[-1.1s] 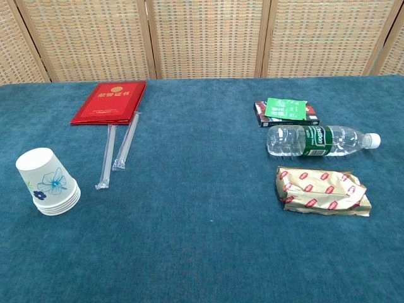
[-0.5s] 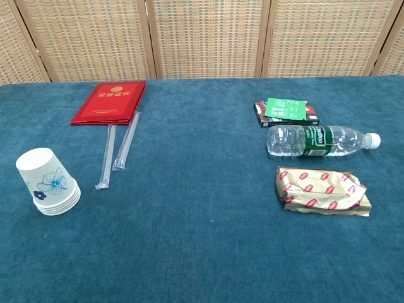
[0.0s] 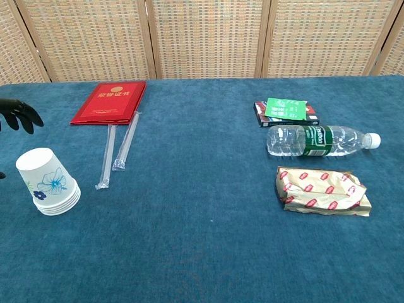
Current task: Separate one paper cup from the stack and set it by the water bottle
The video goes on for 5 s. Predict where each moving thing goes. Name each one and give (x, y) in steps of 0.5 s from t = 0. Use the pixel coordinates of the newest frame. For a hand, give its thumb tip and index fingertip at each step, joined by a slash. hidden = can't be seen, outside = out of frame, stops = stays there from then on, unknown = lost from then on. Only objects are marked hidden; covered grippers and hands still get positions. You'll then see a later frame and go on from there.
stack of floral paper cups: (49, 181) (50, 181) (51, 181) (64, 136) (145, 62) (220, 57) (263, 65) (266, 75) stops
single floral paper cup: (52, 187) (54, 186) (54, 187) (70, 141) (153, 64) (227, 58) (270, 66) (272, 76) (271, 78) (271, 74) (274, 74)
left robot hand: (4, 176)/(42, 125) (28, 182)/(59, 139) (33, 185)/(54, 150) (43, 138)/(53, 104) (122, 61)/(117, 42) (197, 53)/(190, 42) (241, 60)/(234, 53) (245, 72)/(237, 65) (246, 80)/(238, 72) (245, 84)/(237, 76) (244, 84)/(237, 76)
right robot hand: outside outside outside outside outside (371, 44)/(357, 11) (336, 70)/(317, 29) (303, 73)/(285, 42) (292, 68)/(275, 49) (290, 64)/(280, 54) (294, 64)/(289, 55)

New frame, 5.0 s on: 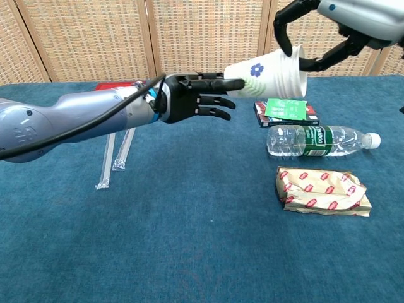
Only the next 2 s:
stack of floral paper cups: (263, 75) (185, 66) (104, 93) (60, 134) (73, 148)
single floral paper cup: (274, 74) (317, 79) (330, 112) (321, 147) (320, 146)
left robot hand: (244, 84)/(237, 76) (170, 71)/(164, 56) (87, 97)/(92, 68) (44, 136)/(55, 109) (48, 142)/(73, 83)
right robot hand: (295, 64)/(289, 55) (347, 68)/(343, 62) (355, 104)/(352, 102) (335, 136)/(305, 141) (315, 119)/(242, 91)

